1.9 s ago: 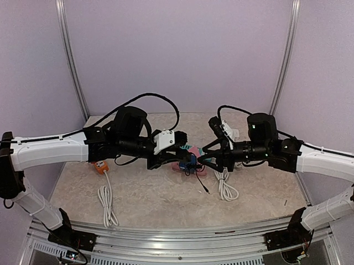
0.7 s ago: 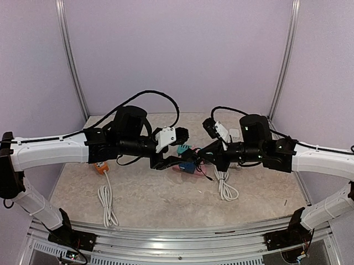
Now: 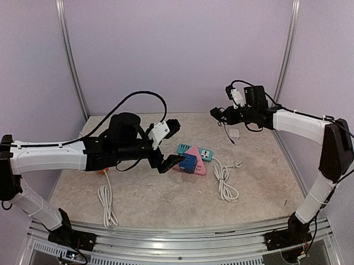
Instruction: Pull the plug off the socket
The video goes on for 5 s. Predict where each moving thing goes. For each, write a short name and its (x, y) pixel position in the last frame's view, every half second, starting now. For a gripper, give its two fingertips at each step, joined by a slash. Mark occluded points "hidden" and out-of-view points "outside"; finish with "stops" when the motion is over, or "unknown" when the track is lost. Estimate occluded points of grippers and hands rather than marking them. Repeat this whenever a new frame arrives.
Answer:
black power adapter: (216, 113) (205, 112) (203, 118) (209, 114) (211, 120) (209, 125) stops
blue cube adapter: (188, 163) (188, 163) (188, 163) (188, 163) (188, 163) (188, 163) (188, 163) (188, 163) (188, 163) (184, 164) (179, 166)
pink triangular socket: (191, 163) (191, 163) (191, 163) (191, 163) (191, 163) (191, 163) (191, 163) (191, 163) (191, 163) (188, 164) (182, 166)
teal power strip: (195, 152) (195, 152) (195, 152) (195, 152) (195, 152) (195, 152) (195, 152) (195, 152) (195, 152) (193, 154) (188, 156)
robot's left gripper: (172, 136)/(184, 159) (167, 140)/(180, 162) (165, 140)/(179, 162) (163, 139)/(178, 160) (162, 140)/(178, 160) (162, 140)/(178, 160) (157, 138)/(173, 154) (170, 143)/(188, 153) (182, 156)/(200, 166) (180, 162)/(191, 168) (169, 166)/(181, 173)
robot's right gripper: (224, 114)/(224, 113) (211, 113)/(211, 112) (208, 118)/(208, 118) (215, 114)/(216, 114) (215, 121)/(216, 121) (208, 129)/(210, 129) (204, 129)/(213, 127) (206, 131)/(215, 130) (204, 142)/(212, 142) (200, 143)/(208, 143) (187, 153)/(196, 149)

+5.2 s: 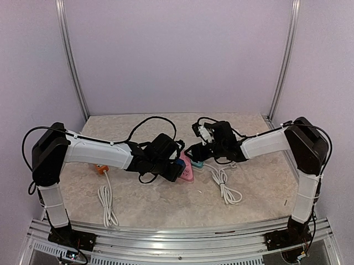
robot's left gripper: (169, 166)/(180, 173) (166, 165)/(178, 173) (164, 164)/(176, 172) (163, 164)/(174, 173) (163, 164)/(174, 173) (166, 167)/(176, 177) (166, 166)/(175, 177) (166, 167)/(175, 178) (167, 166)/(175, 178) (167, 165)/(175, 179) (165, 161)/(173, 175)
robot's right gripper: (185, 153)/(195, 150) (179, 155)/(188, 151) (175, 155)/(184, 151) (173, 155)/(182, 151) (172, 155)/(181, 151) (180, 155)/(192, 150) (186, 158)/(195, 156) (185, 161)/(190, 161) (184, 166)/(189, 167) (185, 165)/(188, 167) (185, 161)/(188, 163)

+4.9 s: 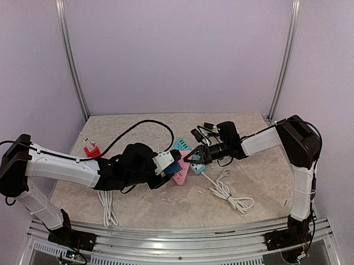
blue cube adapter: (172, 168) (169, 170) (170, 169) (174, 167) (172, 169) (170, 170) (169, 170) (171, 166) (177, 138) (164, 111) (176, 114)
pink triangular socket: (178, 165) (175, 168) (176, 167) (179, 164) (177, 166) (176, 167) (175, 168) (177, 166) (182, 165) (203, 150) (223, 140)
teal power strip: (189, 156) (188, 159) (189, 159) (192, 155) (190, 157) (189, 157) (189, 158) (191, 157) (197, 156) (220, 144) (239, 137)
robot's left gripper: (165, 161)/(173, 175) (163, 163)/(170, 178) (164, 163)/(171, 177) (168, 161)/(175, 176) (169, 158)/(175, 173) (165, 161)/(172, 176) (165, 162)/(171, 177) (166, 162)/(172, 177) (178, 132)/(187, 151) (150, 104)/(160, 108) (171, 118)/(178, 118)
robot's right gripper: (185, 160)/(187, 162) (184, 163)/(186, 165) (184, 163)/(187, 164) (187, 161)/(190, 161) (187, 160)/(190, 161) (185, 162)/(188, 162) (185, 163)/(189, 163) (185, 163)/(189, 163) (189, 161)/(195, 162) (214, 146)/(221, 148) (231, 137)/(238, 140)

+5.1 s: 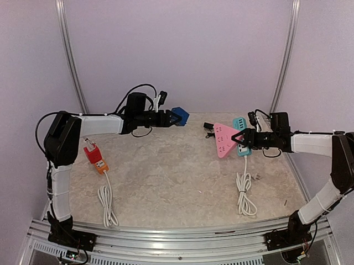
blue cube adapter: (179, 116) (187, 126) (185, 130) (175, 128) stops
pink triangular socket: (226, 139) (226, 139) (226, 139) (226, 139) (223, 141) (202, 153) (184, 163) (178, 163) (175, 167) (175, 170) (173, 173)
teal power strip: (242, 136) (242, 137) (242, 137) (242, 137) (239, 139) (219, 148) (201, 155) (194, 155) (190, 158) (190, 160) (189, 165)
robot's left gripper: (173, 119)/(180, 119) (182, 129)/(189, 127) (180, 134)/(186, 130) (167, 134)/(176, 127) (157, 127)/(170, 121) (159, 136)/(170, 138) (166, 161)/(171, 167) (170, 161)/(171, 165) (172, 160)/(172, 162) (172, 163)/(171, 166) (169, 167)/(169, 171)
robot's right gripper: (233, 137)/(239, 140) (233, 138)/(239, 141) (233, 138)/(239, 141) (233, 138)/(239, 141) (231, 139)/(237, 142) (209, 152)/(214, 153) (191, 164)/(194, 162) (187, 161)/(188, 159) (185, 163)/(185, 160) (186, 155)/(184, 151) (186, 151)/(185, 149)

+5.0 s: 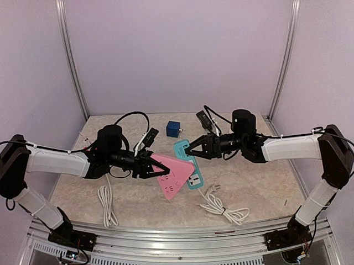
pink triangular socket: (173, 173) (173, 174) (173, 174) (175, 172) (175, 170) (173, 169) (170, 166) (166, 160) (176, 149) (190, 144) (193, 148)
teal power strip: (189, 165) (188, 166) (196, 161) (222, 146) (243, 137) (253, 133) (253, 133) (252, 134) (252, 134) (252, 134) hidden
robot's left gripper: (169, 167)/(169, 171) (170, 169)/(169, 172) (172, 171)/(170, 175) (172, 167)/(170, 172) (172, 163)/(171, 168) (170, 162)/(169, 166) (165, 160)/(165, 164) (162, 154)/(163, 157) (170, 138)/(173, 139) (185, 140)/(188, 140) (189, 145)/(192, 143)
robot's right gripper: (186, 151)/(185, 149) (186, 152)/(185, 150) (186, 153)/(187, 151) (213, 135)/(215, 135) (244, 117)/(249, 117) (251, 125)/(256, 126) (252, 122)/(257, 124) (252, 123)/(263, 127) (246, 115)/(257, 118) (225, 121)/(235, 123) (222, 127)/(232, 128)

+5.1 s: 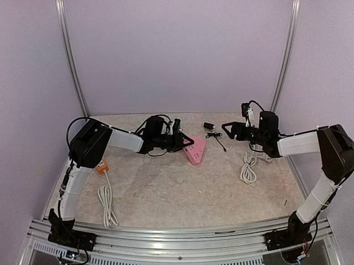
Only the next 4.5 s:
orange power strip: (97, 161) (97, 161) (97, 161) (97, 161) (97, 161) (97, 161) (95, 163) (111, 164) (135, 168) (149, 169)
red cube adapter: hidden hidden (93, 154) (93, 154) (93, 154) (93, 154) (91, 156) (106, 158) (132, 162) (146, 163)
white charger with cable: hidden hidden (90, 146) hidden (90, 146) (90, 146) (88, 148) (103, 150) (129, 153) (144, 154)
robot's left gripper: (189, 145)/(193, 143) (180, 148)/(192, 141) (151, 137)/(170, 132) (100, 140)/(121, 129) (75, 143)/(93, 129) (72, 146)/(89, 132) (73, 147)/(90, 134) (77, 145)/(96, 133) (92, 143)/(111, 136) (109, 151)/(126, 149)
robot's right gripper: (222, 126)/(232, 127) (220, 125)/(230, 125) (201, 132)/(213, 129) (142, 175)/(153, 166) (111, 205)/(121, 195) (106, 217)/(115, 208) (120, 212)/(121, 211) (173, 186)/(174, 186) (207, 187)/(208, 187) (214, 180)/(227, 175)

